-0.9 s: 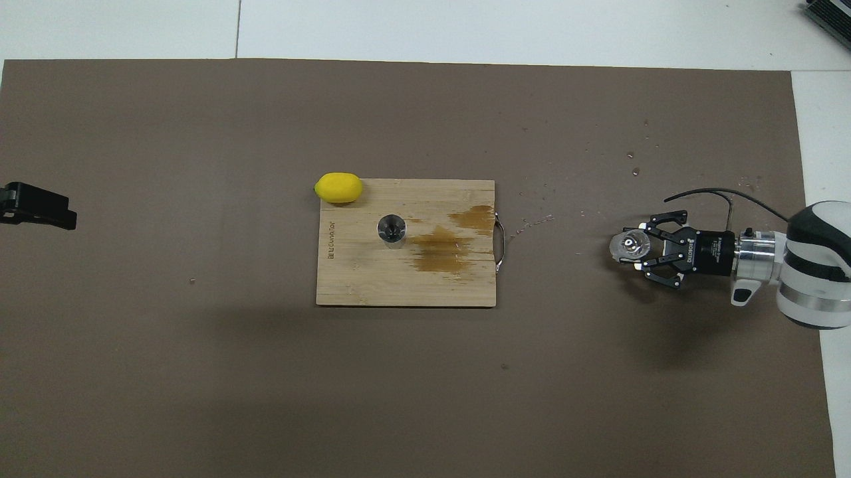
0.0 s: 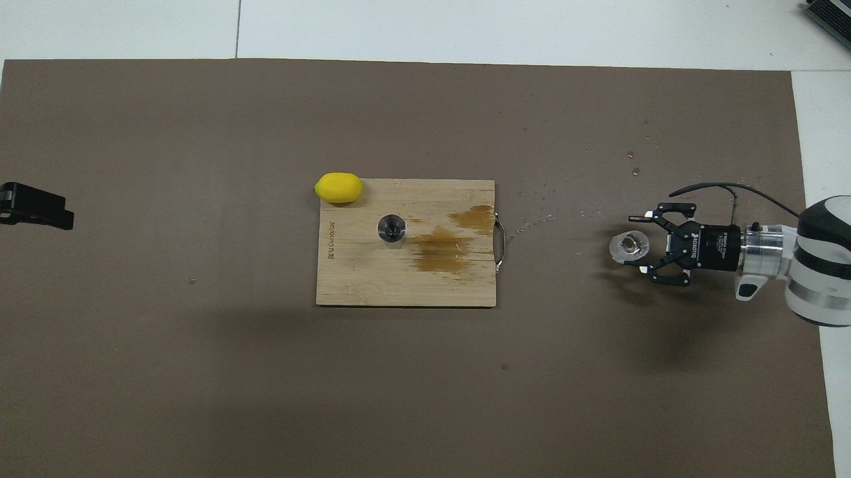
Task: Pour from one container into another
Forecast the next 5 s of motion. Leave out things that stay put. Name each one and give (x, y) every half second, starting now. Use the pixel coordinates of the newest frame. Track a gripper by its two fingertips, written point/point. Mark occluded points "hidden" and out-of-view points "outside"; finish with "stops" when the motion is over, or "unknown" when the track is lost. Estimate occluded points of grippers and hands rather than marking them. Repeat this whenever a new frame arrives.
robot's right gripper: (623, 259)/(627, 220) (647, 261)/(645, 208) (679, 256)/(654, 205) (737, 234)/(687, 200) (809, 232)/(740, 208) (838, 235)/(763, 211) (839, 233)/(763, 220) (847, 242)/(771, 228) outside/(781, 226) (847, 236)/(771, 228) (846, 245)/(770, 237)

